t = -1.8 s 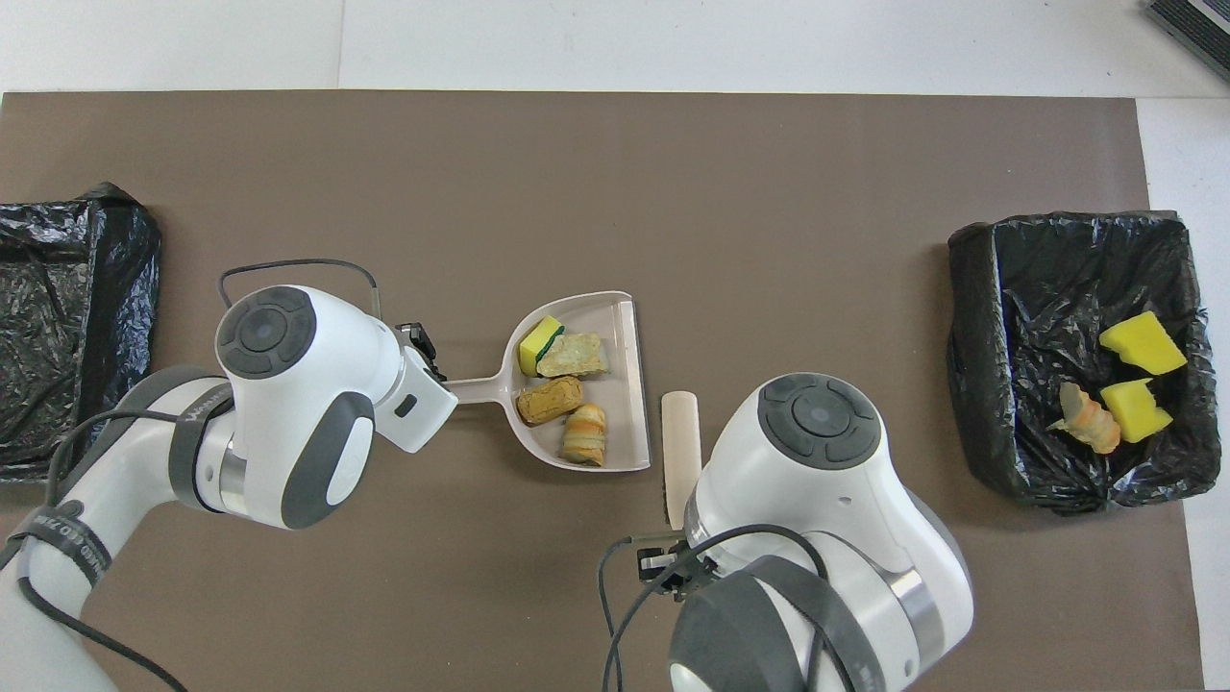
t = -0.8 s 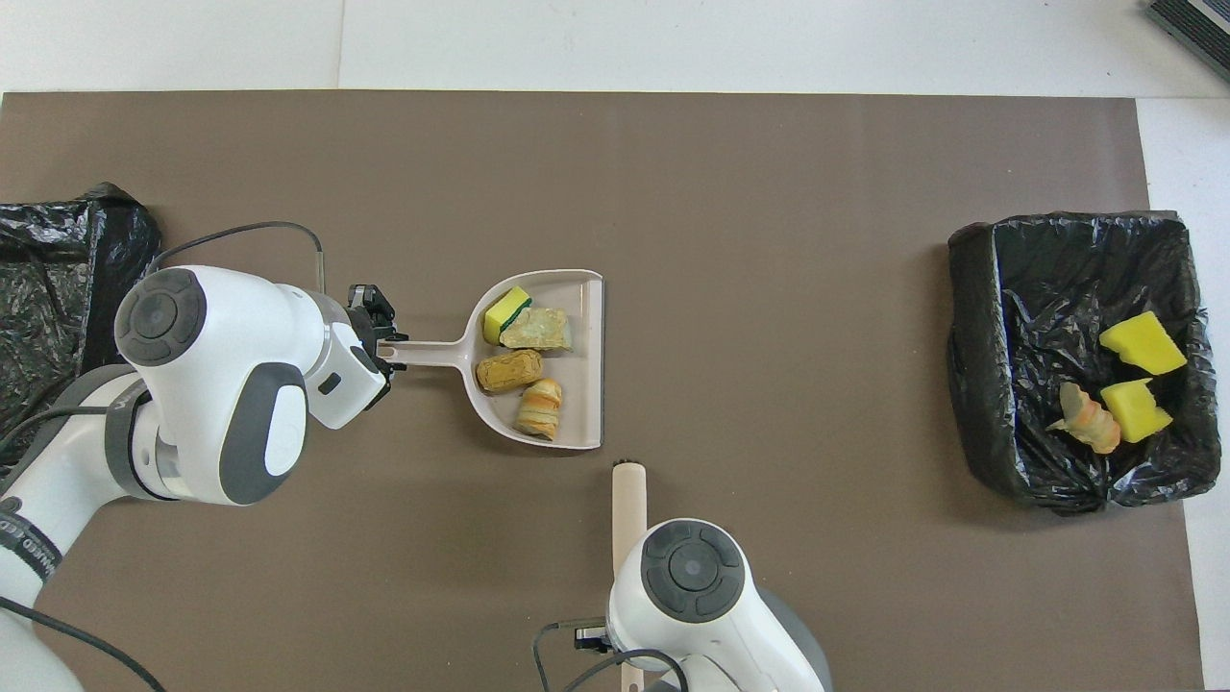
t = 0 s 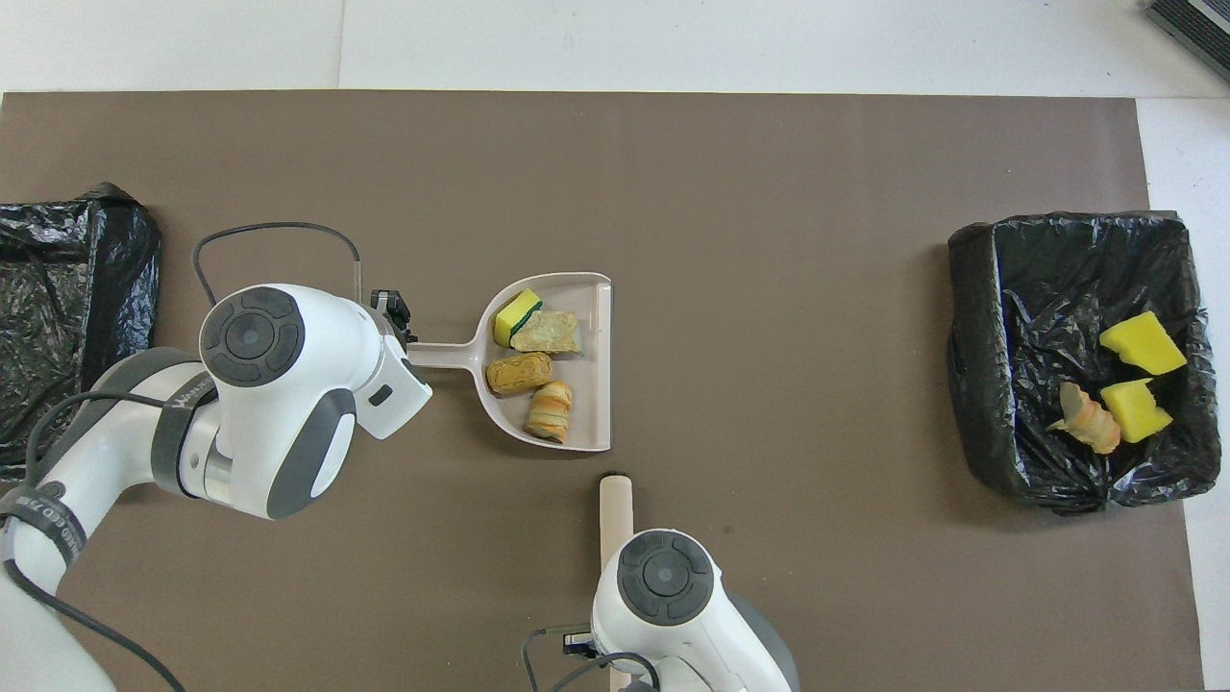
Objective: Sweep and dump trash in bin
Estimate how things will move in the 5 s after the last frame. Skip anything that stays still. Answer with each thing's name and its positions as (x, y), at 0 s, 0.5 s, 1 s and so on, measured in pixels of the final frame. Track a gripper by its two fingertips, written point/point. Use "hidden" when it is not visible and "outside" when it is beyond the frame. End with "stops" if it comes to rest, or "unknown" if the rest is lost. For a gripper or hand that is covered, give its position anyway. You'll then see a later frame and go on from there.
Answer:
beige dustpan: (529, 359) (529, 359) (497, 347) (396, 318) (262, 308) (91, 328) (0, 334) hidden hidden hidden (32, 297)
yellow-green sponge piece: (517, 315) (515, 315) (482, 304) (385, 270) (255, 252) (127, 265) hidden hidden (2, 246) hidden hidden
pale bread chunk: (548, 333) (548, 333) (513, 320) (419, 288) (293, 275) (118, 292) (3, 300) (18, 291) (52, 276) hidden hidden
brown fried nugget: (519, 373) (519, 373) (486, 360) (387, 333) (254, 324) (85, 343) hidden (0, 331) (42, 314) hidden hidden
small striped croissant: (550, 411) (551, 411) (521, 399) (424, 376) (293, 371) (113, 391) hidden (13, 386) (27, 386) stops
robot's left gripper: (409, 369)/(410, 336) (411, 366)/(411, 342) (370, 355)/(370, 330) (272, 318)/(273, 292) (87, 305)/(91, 275) outside outside outside outside outside outside
robot's right gripper: (632, 651)/(611, 652) (630, 646)/(609, 647) (646, 633)/(578, 635) (682, 543)/(607, 541) (840, 395)/(759, 383) (1043, 347)/(946, 336) outside/(1144, 362) outside/(1122, 382) stops

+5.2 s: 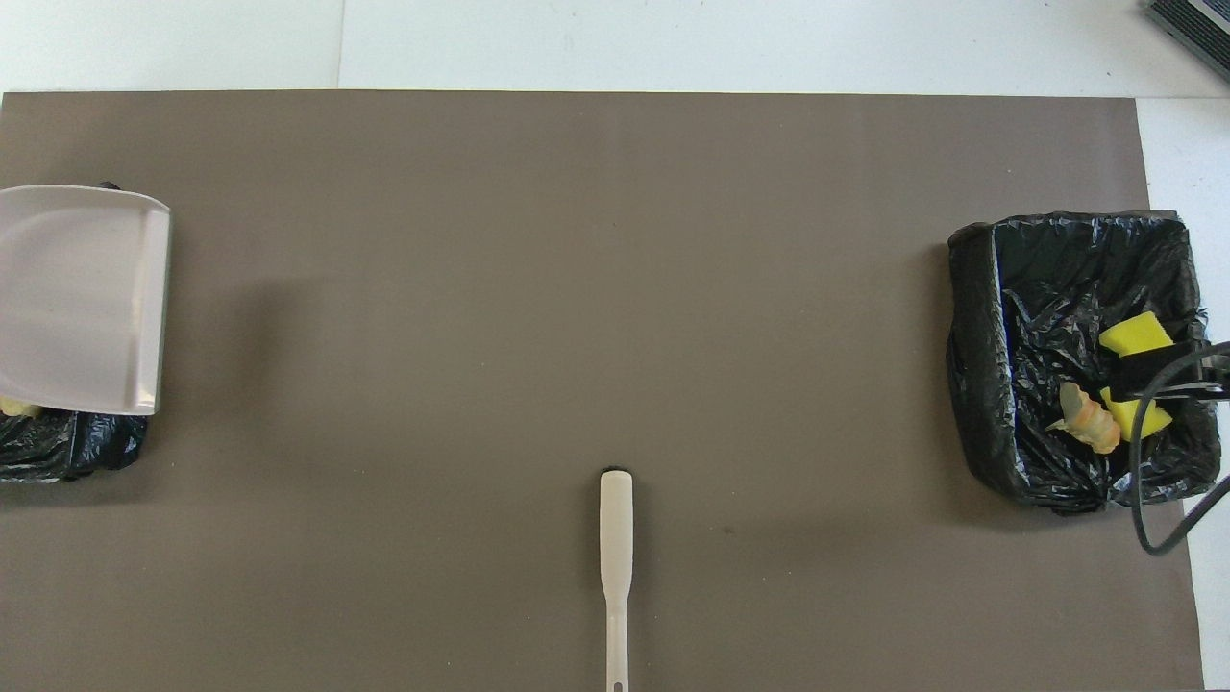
beige dustpan: (42, 298) (418, 281) (520, 282) (609, 300) (625, 310) (625, 321) stops
robot's left gripper: (20, 317)/(17, 284) (300, 370)/(282, 344) (528, 419)/(503, 405) (592, 417)/(568, 410) (606, 422)/(562, 407) (550, 373)/(477, 359) (416, 294)/(336, 293) (355, 265)/(265, 270) (219, 262)/(124, 266) (105, 330)/outside (121, 363)/(13, 367)
robot's right gripper: outside/(1120, 388) outside/(1119, 390) outside/(1119, 390) outside/(1119, 390) (1228, 399)/(1118, 391) (1228, 401)/(1118, 394) outside/(1125, 391) outside/(1124, 376) (1206, 385)/(1093, 376) (1218, 391)/(1107, 379) (1217, 391)/(1106, 379)

